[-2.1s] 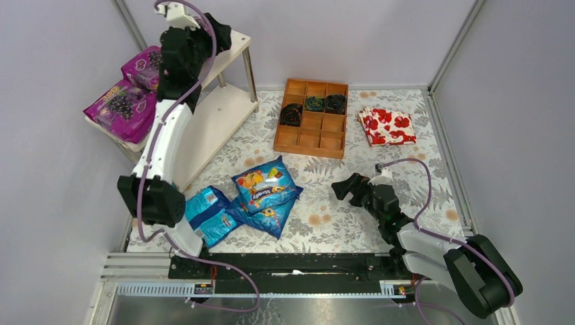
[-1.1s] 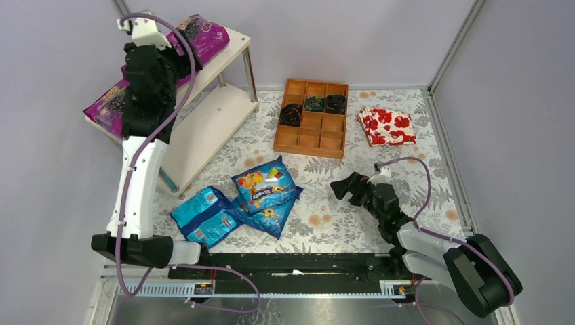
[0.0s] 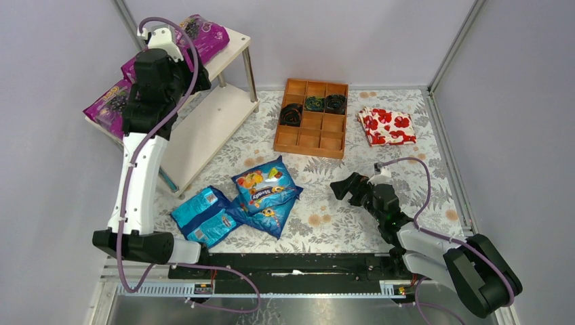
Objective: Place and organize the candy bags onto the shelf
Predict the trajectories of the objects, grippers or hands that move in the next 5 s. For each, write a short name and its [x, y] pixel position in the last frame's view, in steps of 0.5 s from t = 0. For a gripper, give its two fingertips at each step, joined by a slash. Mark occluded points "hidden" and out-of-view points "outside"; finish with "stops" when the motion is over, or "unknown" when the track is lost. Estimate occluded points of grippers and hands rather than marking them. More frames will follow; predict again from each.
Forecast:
robot's left gripper: [180, 76]/[206, 71] [173, 80]/[192, 74] [150, 78]/[173, 66] [158, 83]/[169, 77] [164, 77]/[167, 75] [164, 85]/[164, 85] [155, 74]/[171, 66] [185, 53]/[196, 45] [188, 45]/[196, 39] [188, 46]/[198, 39] [195, 44]/[198, 42]

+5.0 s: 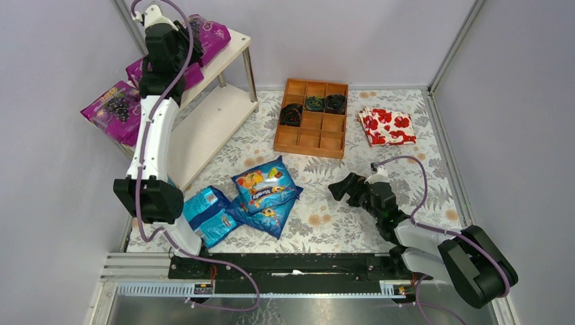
robot's left gripper: [193, 45]/[199, 41] [204, 44]/[204, 44] [195, 47]/[212, 39] [253, 127]/[273, 130] [235, 196]/[255, 189] [254, 206]/[261, 202] [272, 196]/[272, 196] [263, 210]/[273, 199] [273, 195]/[274, 194] stops
robot's right gripper: [329, 185]/[346, 189] [329, 186]/[346, 189] [329, 186]/[346, 190] [324, 184]/[341, 187] [310, 186]/[326, 189] [294, 198]/[306, 204] [289, 189]/[296, 201] [292, 185]/[297, 199] [289, 182]/[294, 195] [280, 172]/[283, 189] [273, 173]/[277, 188]

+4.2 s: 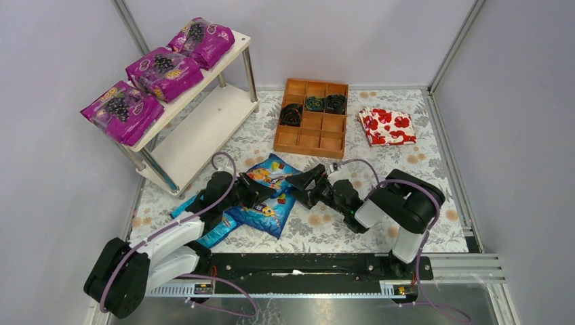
blue fruit candy bag: [270, 178] [270, 178] [269, 178] [268, 177] [253, 155] [237, 132] [223, 116] [224, 115] [225, 114] [221, 109] [220, 107]
robot's left gripper: [275, 191]/[275, 190] [277, 192]/[278, 191] [275, 192]/[277, 190] [251, 154]/[269, 157] [233, 127]/[257, 136] [229, 129]/[254, 138] [228, 138]/[252, 148] [229, 137]/[254, 146] [231, 138]/[256, 147] [228, 142]/[253, 150] [224, 140]/[250, 148]
robot's right gripper: [286, 178]/[290, 191] [277, 173]/[280, 189] [273, 176]/[276, 185] [272, 175]/[275, 181] [258, 161]/[262, 166] [230, 130]/[234, 134] [223, 108]/[227, 112] [233, 111]/[246, 122] [240, 116]/[246, 122] [234, 112]/[235, 113] [231, 107]/[236, 111]

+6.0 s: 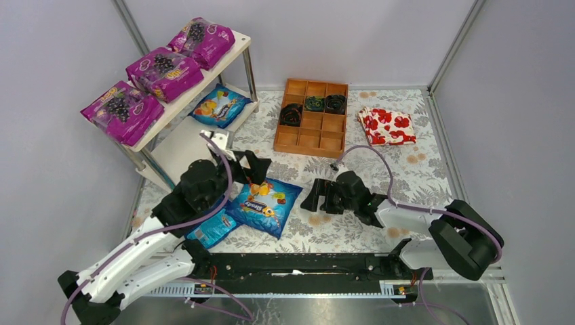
blue fruit candy bag: [265, 204] [262, 204] [261, 203] [265, 200] [273, 194] [274, 194] [275, 193] [279, 193] [286, 194] [290, 194] [294, 195]
robot's left gripper: [245, 152]/[270, 159] [254, 191]/[275, 191] [259, 185]/[281, 184] [258, 184]/[280, 184] [259, 185]/[282, 186] [243, 196]/[266, 190] [243, 210]/[261, 201] [262, 211]/[263, 211] [282, 206]/[282, 206] [293, 203]/[293, 203] [299, 201]/[299, 201]
robot's right gripper: [301, 205]/[319, 207] [281, 194]/[292, 201] [281, 192]/[289, 197] [284, 192]/[287, 194] [292, 177]/[301, 176] [296, 200]/[315, 201] [296, 205]/[312, 208] [297, 214]/[310, 220] [307, 203]/[316, 217] [306, 200]/[311, 218] [304, 194]/[305, 213]

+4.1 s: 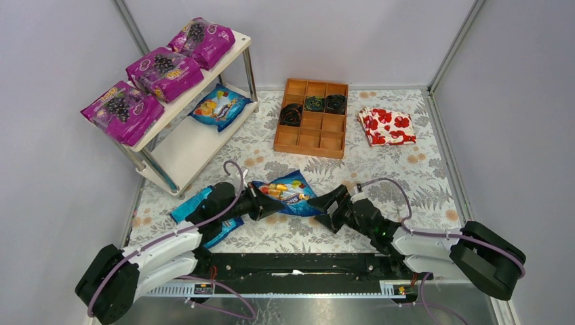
blue fruit candy bag: [287, 194] [291, 195] [295, 195] [299, 196] [307, 197] [315, 197] [319, 198] [280, 191] [240, 175] [223, 150] [207, 126]
robot's left gripper: [284, 205]/[284, 205] [295, 200]/[295, 200] [299, 203]/[299, 203] [296, 206]/[296, 206] [297, 208]/[297, 208] [289, 207]/[297, 205] [266, 153]/[281, 160] [255, 140]/[271, 151] [236, 130]/[253, 143] stops
robot's right gripper: [308, 201]/[315, 216] [305, 202]/[310, 220] [300, 188]/[298, 208] [300, 183]/[299, 201] [304, 189]/[307, 203] [314, 193]/[316, 198] [323, 200]/[327, 202] [284, 196]/[289, 194] [233, 169]/[237, 168] [191, 132]/[194, 132] [204, 129]/[208, 129]

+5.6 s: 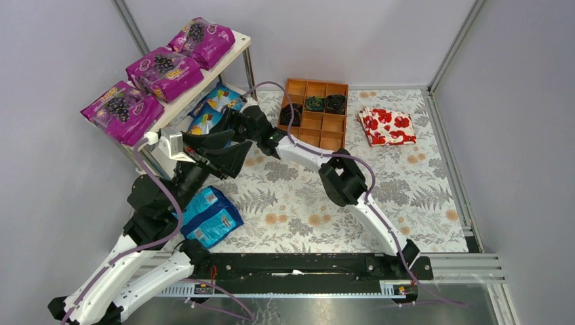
blue striped candy bag: [207, 216] [207, 216] [207, 216] [207, 216] [207, 216] [207, 216] [207, 216] [219, 218] [263, 203] [291, 196] [299, 192]
robot's left gripper: [236, 130]/[252, 139] [238, 131]/[253, 140] [238, 132]/[254, 141] [240, 132]/[256, 141] [243, 133]/[259, 141] [242, 133]/[257, 141] [242, 131]/[259, 138] [246, 131]/[262, 138] [260, 135]/[277, 143] [292, 169]/[305, 180] [290, 201]/[307, 222]
robot's right gripper: [210, 132]/[224, 135] [209, 135]/[213, 134] [202, 135]/[205, 134] [212, 128]/[217, 127] [222, 120]/[242, 117] [246, 181]/[265, 177] [227, 225]/[243, 222] [235, 223]/[238, 223] [284, 210]/[284, 210] [305, 199]/[305, 199] [308, 194]/[308, 194]

